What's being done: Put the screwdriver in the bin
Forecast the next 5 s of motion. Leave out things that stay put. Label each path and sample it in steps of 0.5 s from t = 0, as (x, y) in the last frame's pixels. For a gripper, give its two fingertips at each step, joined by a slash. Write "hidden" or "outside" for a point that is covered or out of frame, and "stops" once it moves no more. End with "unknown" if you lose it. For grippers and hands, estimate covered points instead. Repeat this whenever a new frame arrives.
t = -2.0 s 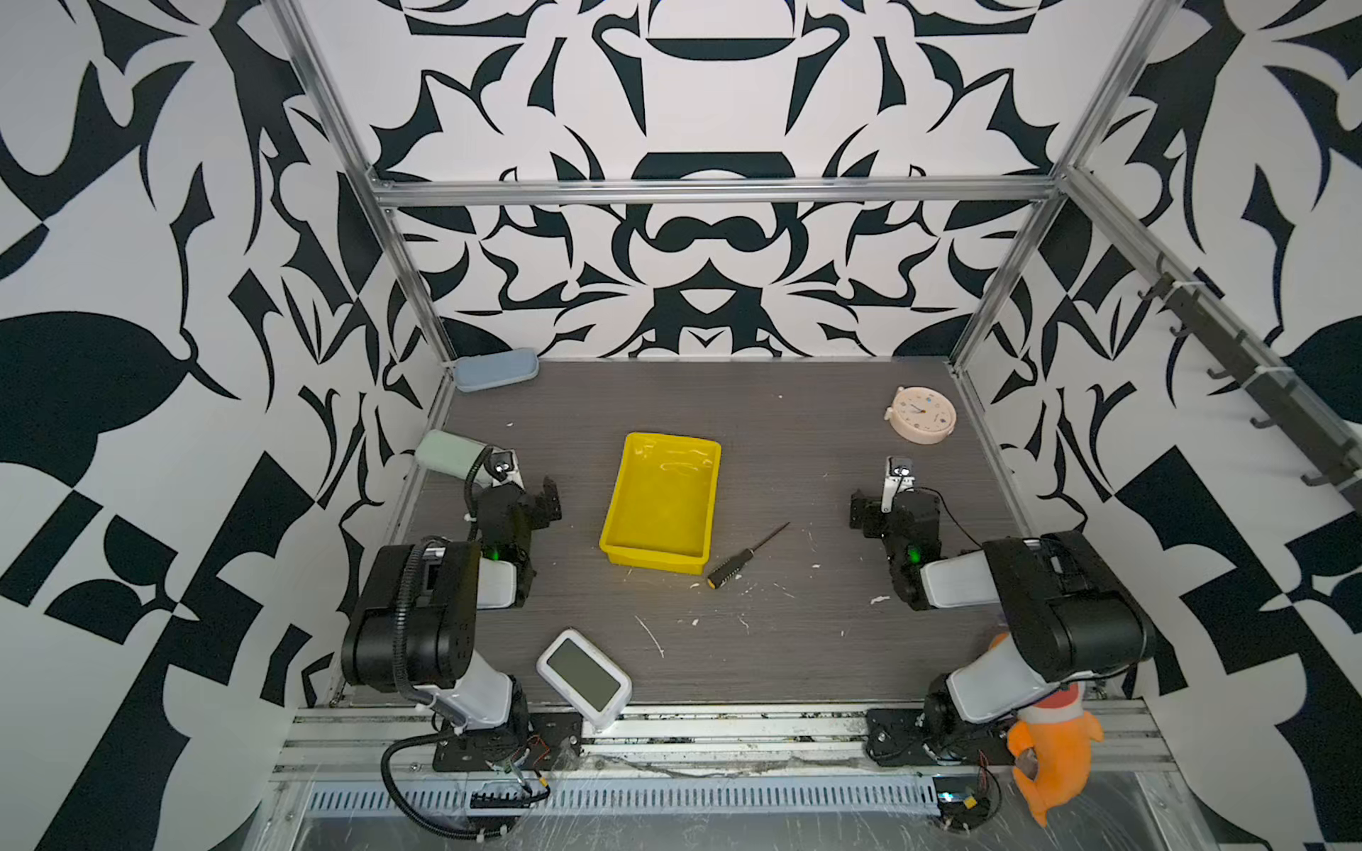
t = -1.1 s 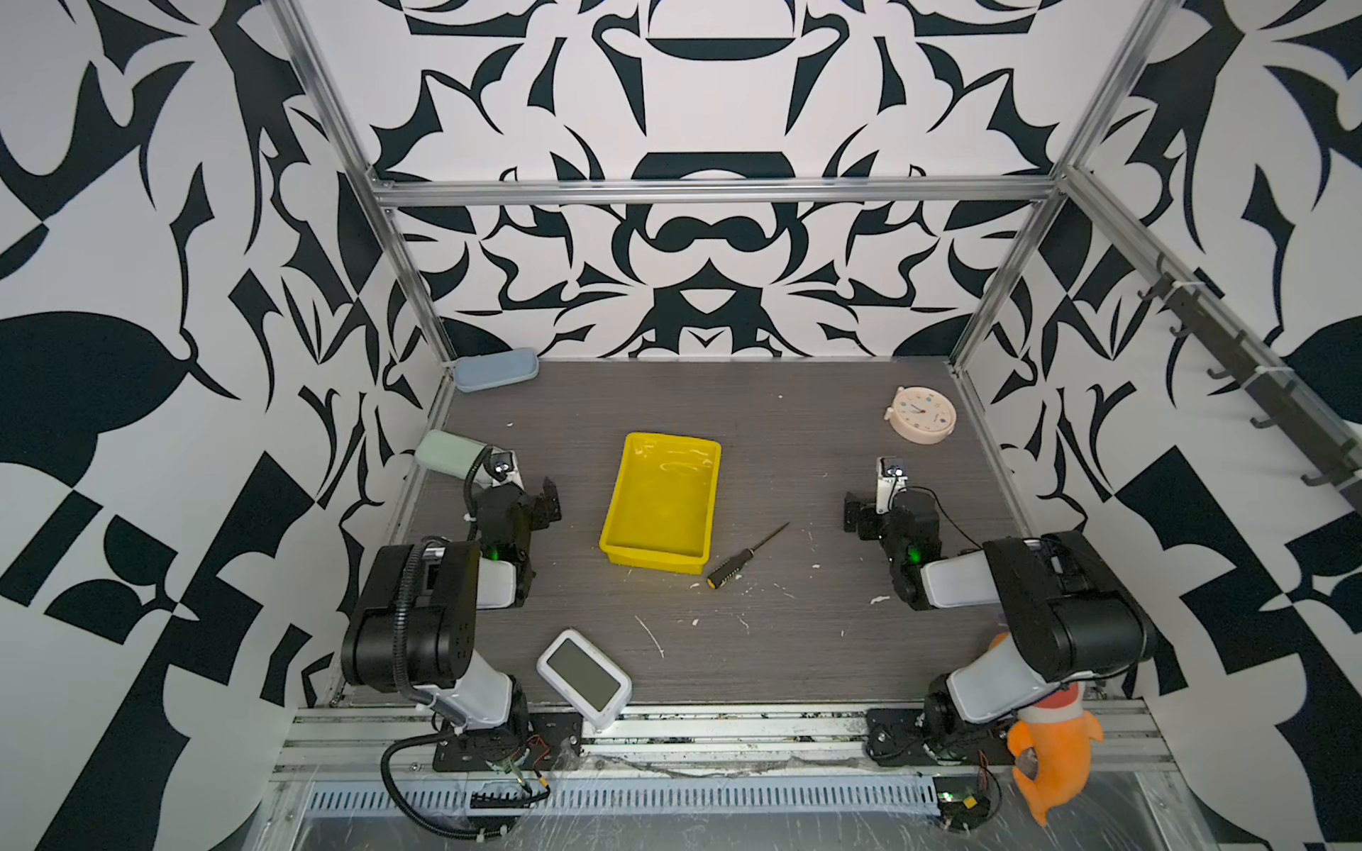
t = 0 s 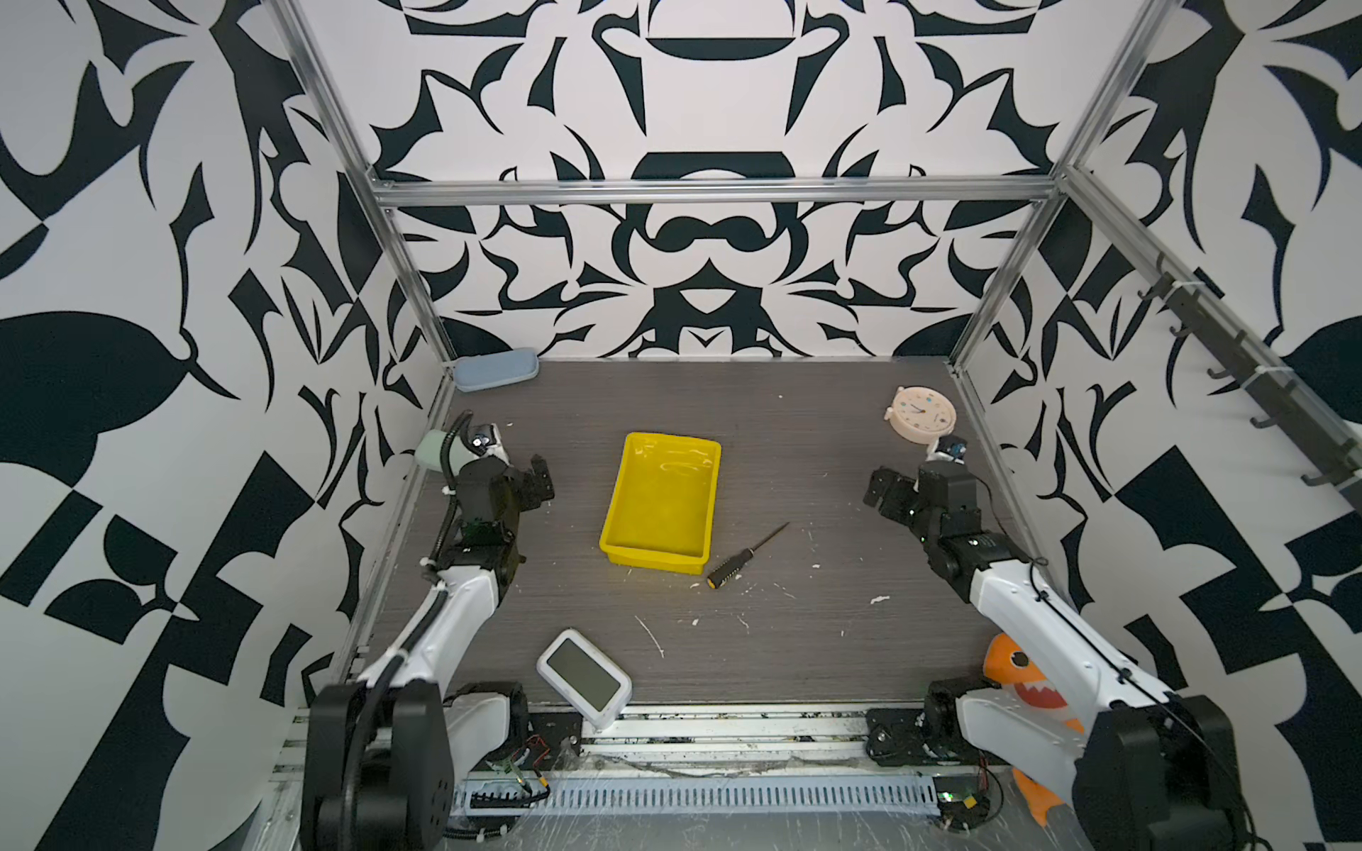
black-handled screwdriver: (745, 555) (745, 555) (745, 555) (745, 555) (745, 555) (745, 555) (745, 555) (745, 555) (753, 557) (794, 529) (758, 498)
robot's left gripper: (480, 469)/(538, 457) (493, 530)/(542, 499) (511, 548)/(554, 514) (502, 555)/(542, 517) (484, 569)/(525, 528) (492, 572)/(533, 534) (489, 570)/(530, 531) (495, 567)/(536, 531) (507, 559)/(550, 526) (513, 560)/(558, 528) (520, 563)/(563, 533)
robot's right gripper: (875, 475)/(927, 497) (890, 518)/(940, 551) (906, 526)/(946, 565) (888, 527)/(926, 555) (840, 543)/(861, 573) (761, 556)/(781, 581) (731, 558)/(747, 584) (720, 560)/(733, 583) (732, 572)/(738, 583) (778, 563)/(788, 569) (754, 536)/(765, 538)

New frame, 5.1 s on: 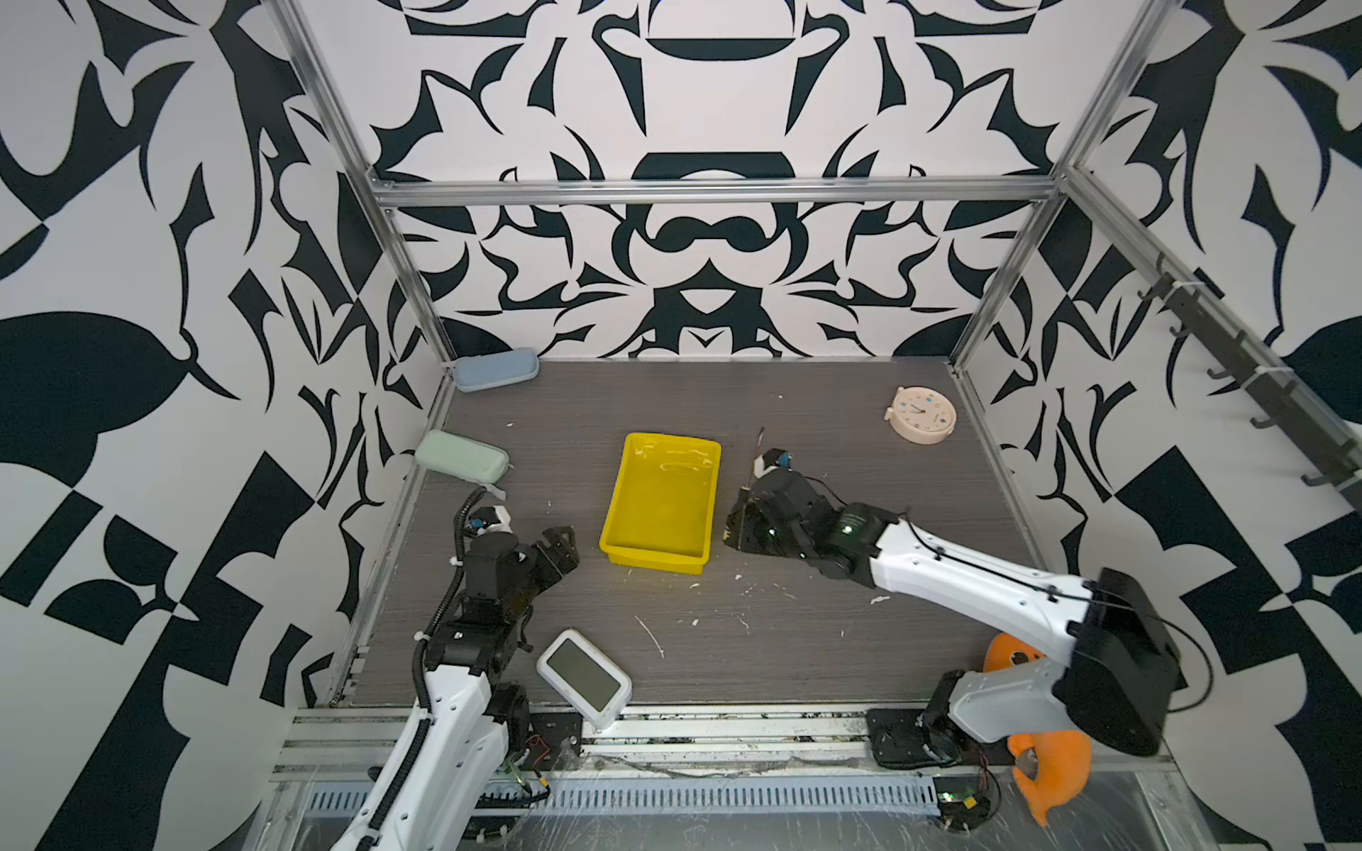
black-handled screwdriver: (747, 491) (656, 481) (645, 500) stops
robot's left gripper: (529, 557)/(571, 530) (564, 538)/(607, 528) (558, 537)/(604, 527) (557, 542)/(603, 530) (557, 542)/(603, 530) (558, 546)/(604, 533) (559, 546)/(605, 531) (557, 545)/(603, 531) (559, 544)/(604, 530) (558, 540)/(603, 525) (531, 539)/(581, 518)
robot's right gripper: (730, 525)/(741, 527) (644, 509)/(654, 511) (637, 523)/(647, 525) (630, 518)/(652, 524) (653, 491)/(677, 496) (778, 486)/(818, 496) (842, 509)/(907, 513) (837, 507)/(897, 502) (868, 489)/(925, 491) (879, 483)/(935, 491) (871, 492)/(927, 498)

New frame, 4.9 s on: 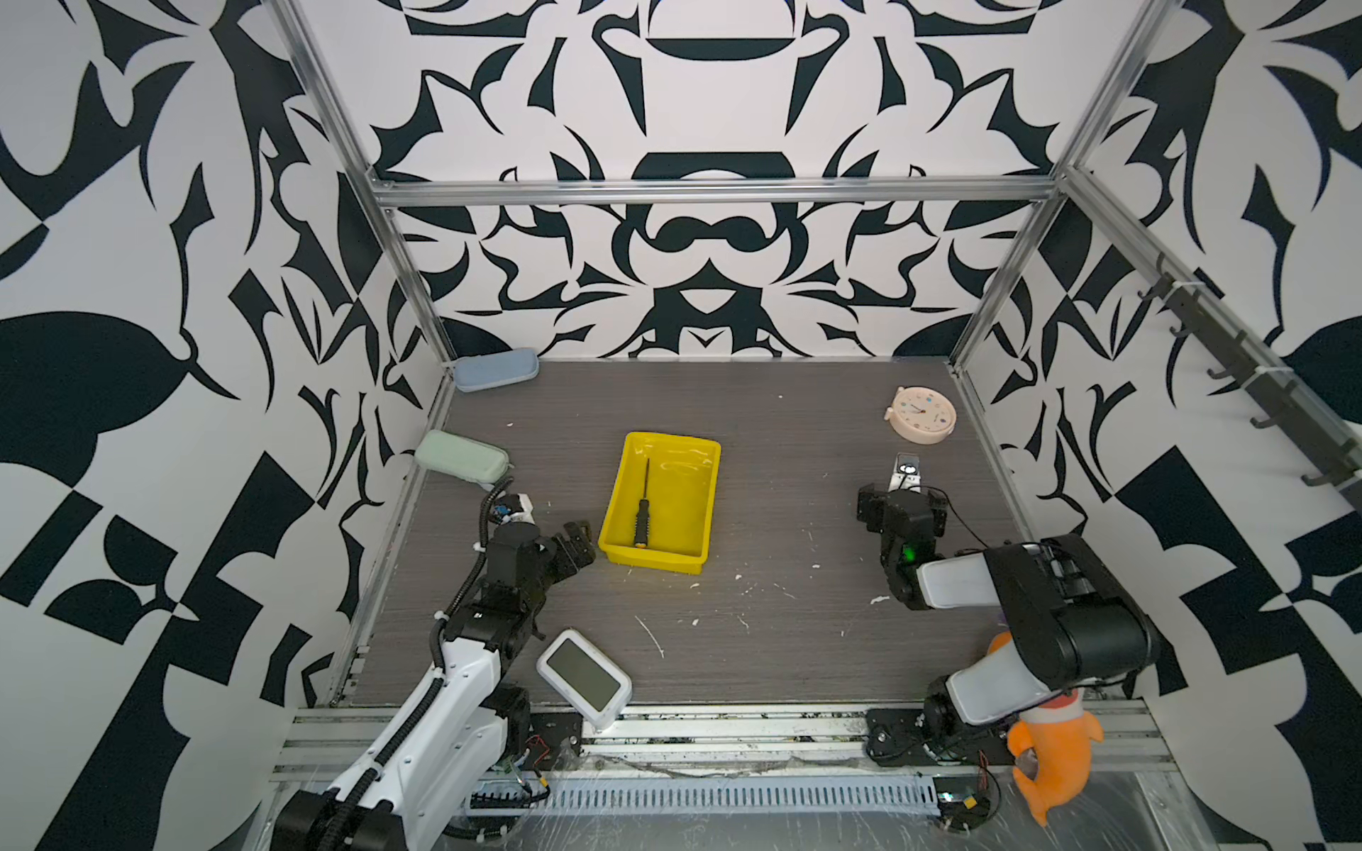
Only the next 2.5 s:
robot's left gripper: (540, 546)/(587, 524) (495, 502)/(554, 489) (509, 481)/(564, 484) (480, 497)/(534, 485) (479, 493)/(533, 479) unknown

